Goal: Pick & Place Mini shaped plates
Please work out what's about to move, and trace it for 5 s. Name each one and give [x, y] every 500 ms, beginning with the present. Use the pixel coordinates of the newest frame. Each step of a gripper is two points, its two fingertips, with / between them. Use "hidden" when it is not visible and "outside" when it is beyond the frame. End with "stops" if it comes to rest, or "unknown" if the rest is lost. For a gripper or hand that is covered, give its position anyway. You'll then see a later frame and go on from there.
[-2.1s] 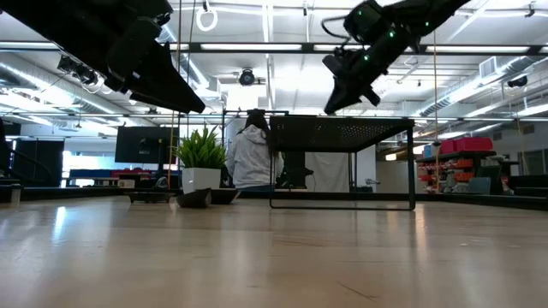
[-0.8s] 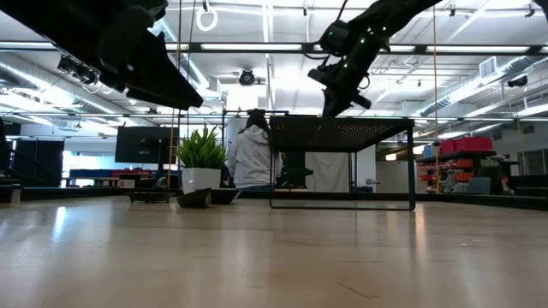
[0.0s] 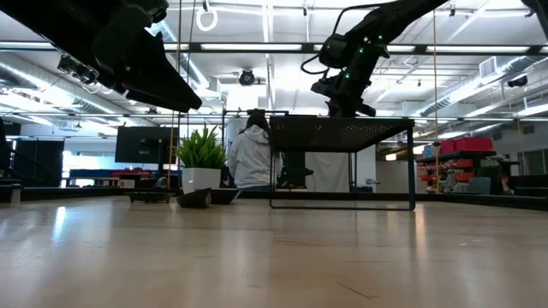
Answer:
robot's left gripper: [190, 108]/[200, 105] [188, 105]/[196, 101] [161, 25]/outside outside outside outside outside outside outside outside [302, 56]/[302, 56]
robot's right gripper: [330, 135]/[330, 135] [327, 111]/[327, 111] [299, 37]/[299, 38] [341, 25]/[341, 26] [339, 29]/[339, 30] [338, 30]/[338, 31] [338, 31]/[338, 32] [338, 32]/[338, 33] [338, 33]/[338, 34] [344, 48]/[344, 49] [361, 54]/[361, 55]

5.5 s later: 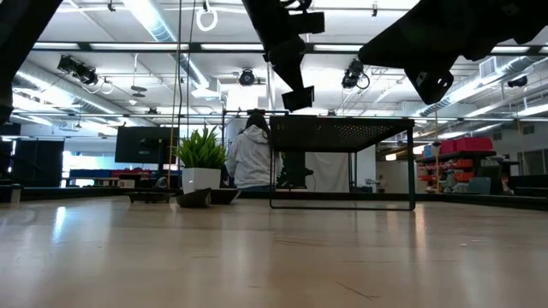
black rectangular mini plate: [298, 99] [300, 100] [301, 102] [302, 110] [301, 116] stops
robot's left gripper: [302, 95]/[302, 95] [303, 97]/[303, 97] [305, 98]/[305, 98] [306, 103]/[307, 104] [297, 102]/[297, 104] [228, 59]/[228, 59] [123, 108]/[123, 108] [122, 167]/[124, 169] [205, 164]/[214, 159] [226, 181]/[226, 187] [222, 191]/[222, 194]
robot's right gripper: [362, 56]/[362, 57] [362, 57]/[362, 58] [362, 57]/[362, 58] [362, 57]/[362, 58] [362, 57]/[362, 58] [363, 59]/[363, 61] [355, 64]/[355, 65] [339, 63]/[340, 64] [334, 64]/[334, 65] stops

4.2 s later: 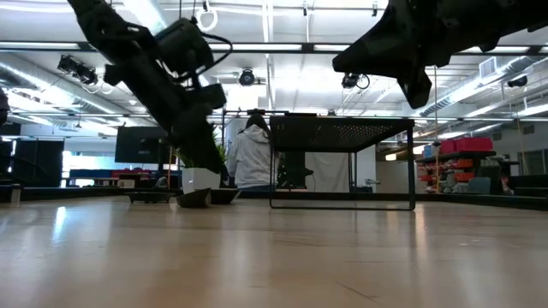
black leaf-shaped mini dish: [218, 196] [218, 196] [218, 196] [220, 187] [216, 134] [198, 52] [199, 24] [206, 23] [212, 26] [246, 13] [275, 37]
robot's left gripper: [219, 172]/[223, 172] [223, 189]/[223, 195] [221, 192]/[221, 193] [222, 189]/[222, 189] [215, 126]/[215, 126] [177, 27]/[177, 27] outside outside outside outside [183, 4]/outside
robot's right gripper: [334, 64]/[334, 65] [334, 65]/[334, 66] [334, 65]/[334, 66] [334, 65]/[334, 66] [335, 66]/[335, 67] outside outside outside outside outside [271, 9]/[271, 9]

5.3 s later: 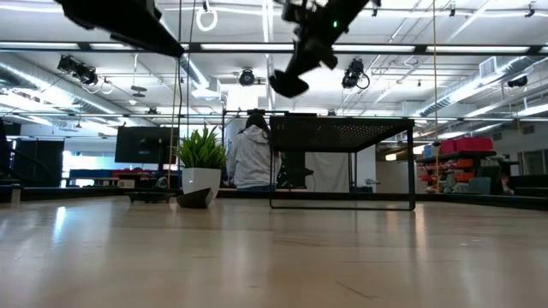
robot's left gripper: [184, 52]/[176, 45] [182, 66]/[175, 61] [185, 66]/[178, 61] [185, 66]/[178, 61] [185, 66]/[178, 61] [186, 66]/[179, 61] [187, 66]/[181, 61] [187, 66]/[181, 61] [132, 111]/[124, 110] [93, 175]/[95, 178] [120, 185]/[131, 190]
robot's right gripper: [282, 75]/[282, 75] [290, 108]/[290, 108] [296, 118]/[295, 118] [298, 120]/[297, 119] [300, 112]/[298, 108] [314, 114]/[314, 114] [307, 121]/[308, 121] [293, 106]/[293, 106] [258, 2]/[258, 2] outside [235, 45]/[243, 65]

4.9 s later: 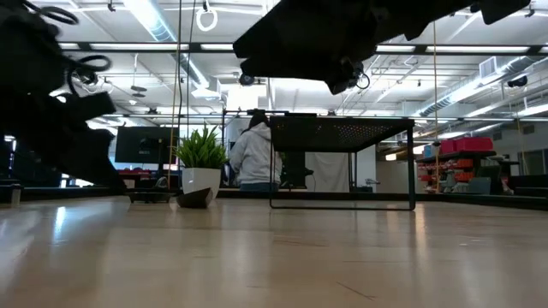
black rectangular mini plate: [150, 197] [157, 197] [160, 197] [160, 196] [160, 195] [208, 118] [263, 56] [299, 84] [301, 105] stops
robot's left gripper: [114, 186]/[124, 188] [146, 194]/[149, 204] [164, 183]/[158, 195] [160, 195]/[156, 200] [159, 197]/[158, 198] [170, 157]/[170, 157] [263, 38]/[263, 37] [307, 80]/[307, 80] [302, 95]/[302, 95] [303, 100]/[303, 101] [302, 99]/[304, 102]
robot's right gripper: [238, 51]/[244, 69] [224, 20]/[233, 44] [225, 23]/[234, 46] [225, 23]/[234, 46] [225, 23]/[234, 46] outside outside outside outside outside outside

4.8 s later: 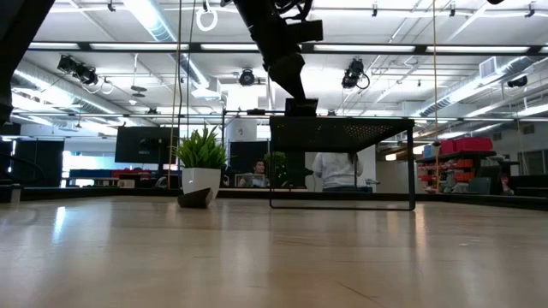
black leaf-shaped mini dish: [195, 199] [195, 199] [195, 199] [195, 199] [195, 199] [195, 199] [195, 199] [195, 199] [204, 201] [214, 203] [224, 204]
robot's left gripper: [303, 100]/[303, 101] [301, 100]/[302, 104] [300, 105]/[300, 105] [297, 100]/[296, 101] [271, 89]/[270, 90] [184, 94]/[184, 94] [177, 176]/[177, 177] [183, 191]/[183, 191] [188, 203]/[188, 203] [188, 209]/[188, 209] [193, 212]/[193, 212]

